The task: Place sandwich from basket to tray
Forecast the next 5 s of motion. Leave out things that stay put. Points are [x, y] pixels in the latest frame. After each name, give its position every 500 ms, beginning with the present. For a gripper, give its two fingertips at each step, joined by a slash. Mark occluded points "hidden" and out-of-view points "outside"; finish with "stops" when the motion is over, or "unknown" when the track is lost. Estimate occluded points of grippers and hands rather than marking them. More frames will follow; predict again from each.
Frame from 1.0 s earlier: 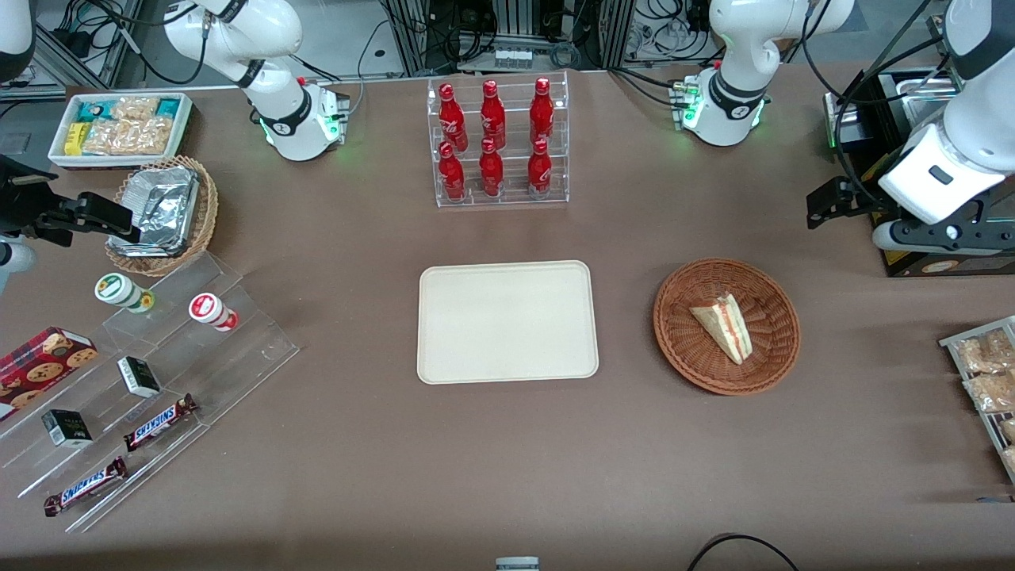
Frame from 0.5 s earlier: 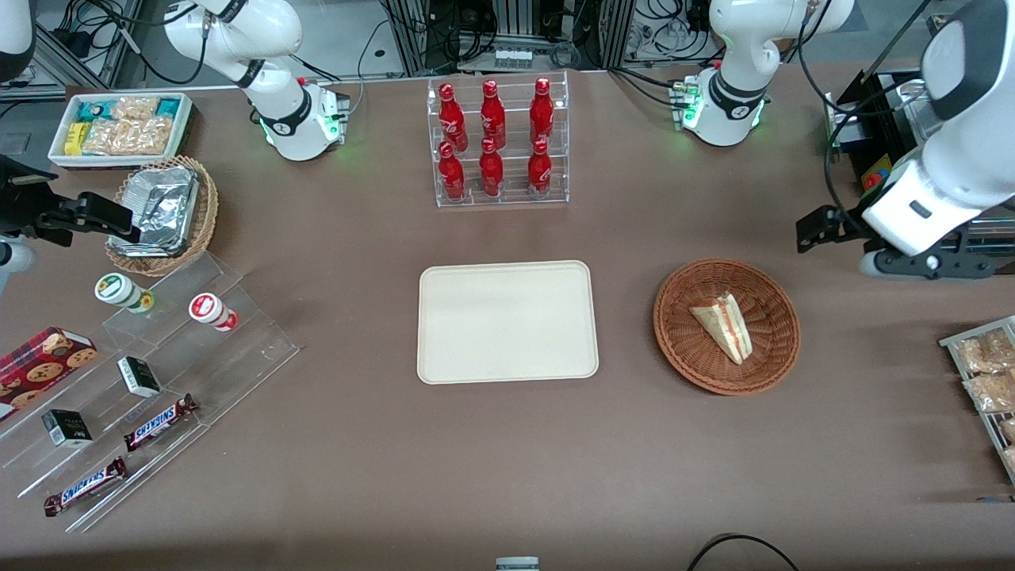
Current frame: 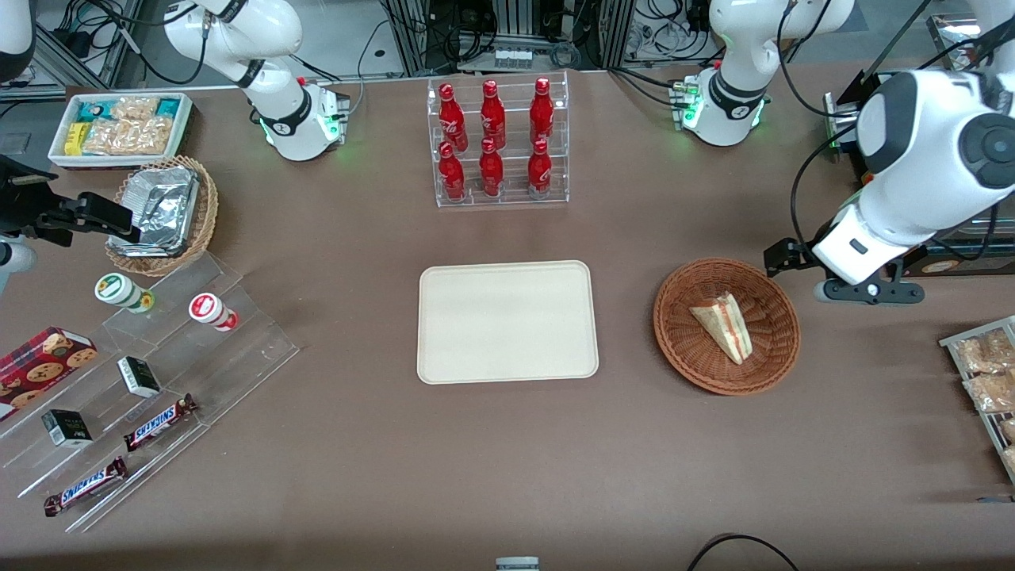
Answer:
triangular sandwich: [723, 327] [723, 327] [723, 327] [723, 327] [723, 327] [729, 333] [669, 338] [563, 335] [516, 326] [507, 322] [507, 322]
gripper: [770, 273]/[824, 275] [746, 295]/[791, 286] [705, 318]/[737, 293] [706, 322]/[737, 296] [708, 320]/[730, 301] [723, 317]/[733, 310] [664, 309]/[672, 306] [563, 308]/[571, 307] [511, 303]/[518, 301] [498, 305]/[512, 302] [476, 299]/[521, 288]

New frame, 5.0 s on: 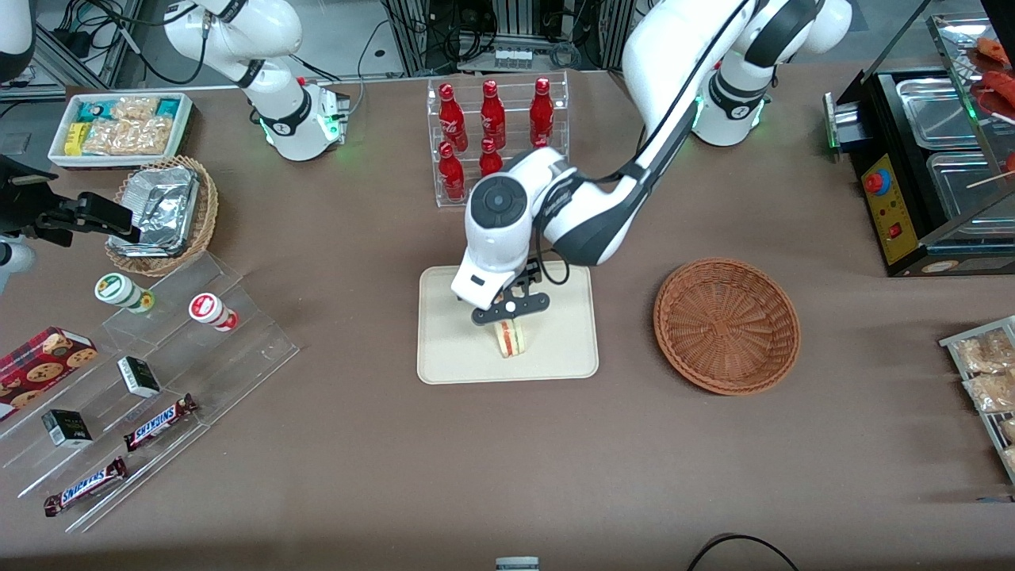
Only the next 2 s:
gripper: [477, 299]/[520, 289] [531, 310]/[580, 299] [615, 308]/[667, 302] [692, 295]/[748, 295] [793, 246]/[854, 254]

